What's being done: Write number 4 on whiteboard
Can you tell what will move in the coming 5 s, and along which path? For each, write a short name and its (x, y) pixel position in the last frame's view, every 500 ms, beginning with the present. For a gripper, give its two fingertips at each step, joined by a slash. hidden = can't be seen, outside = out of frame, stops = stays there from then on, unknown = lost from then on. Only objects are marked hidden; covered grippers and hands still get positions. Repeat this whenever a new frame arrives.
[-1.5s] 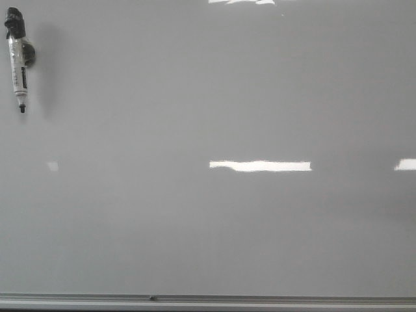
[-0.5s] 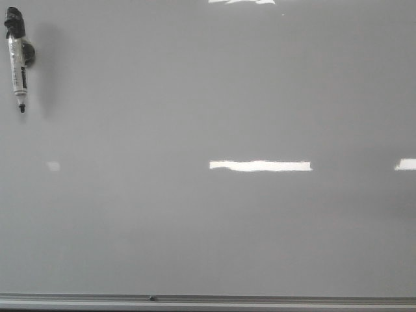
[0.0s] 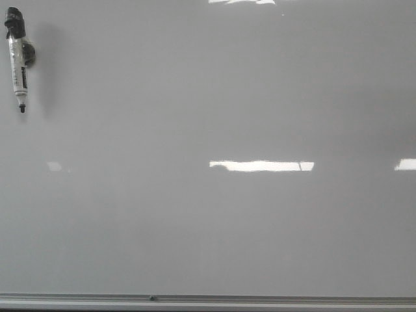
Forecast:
black-and-white marker with taped magnet: (18, 57) (18, 57) (18, 57) (18, 57) (18, 57) (18, 57) (21, 57) (27, 57) (13, 18) (50, 20) (126, 26)
left gripper: outside outside outside outside (15, 64)/(0, 57) (29, 74)/(11, 54) (42, 78)/(22, 80) (48, 71)/(29, 83) (24, 41)/(9, 37) (38, 61)/(27, 46) (93, 83)/(85, 61)

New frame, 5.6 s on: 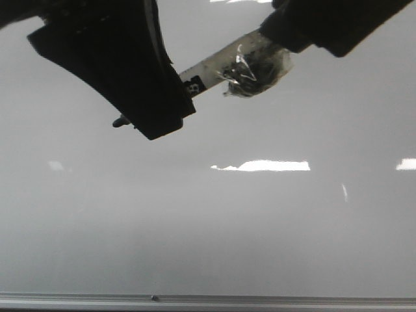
black-and-white marker with taped magnet: (224, 65) (224, 66) (223, 66) (264, 64) hidden hidden (367, 11) (355, 17) (342, 63) (388, 63) (353, 59)
left gripper: (173, 126)/(162, 99) (173, 127)/(162, 99) (176, 129)/(164, 102) (148, 94)/(159, 71) outside outside outside outside outside outside outside
right gripper: (325, 47)/(285, 12) (312, 65)/(285, 25) (309, 63)/(284, 24) (342, 59)/(315, 18) outside outside (402, 25)/(392, 6) (381, 30)/(375, 13) (364, 75)/(360, 54) (412, 79)/(410, 58) (380, 88)/(376, 62)

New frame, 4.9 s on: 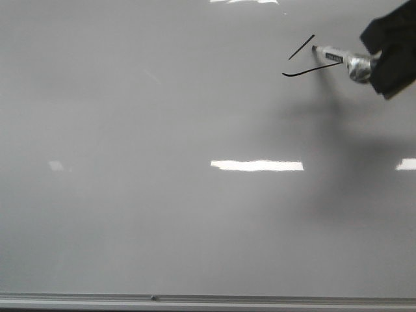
black-and-white marker with taped magnet: (352, 60) (359, 45) (366, 30) (371, 19) (368, 23) hidden hidden hidden hidden (7, 48) (9, 60)
left gripper: outside outside outside (351, 47)/(344, 15) (351, 58)/(344, 25) outside outside outside outside (7, 58)/(1, 56) (26, 74)/(5, 76)

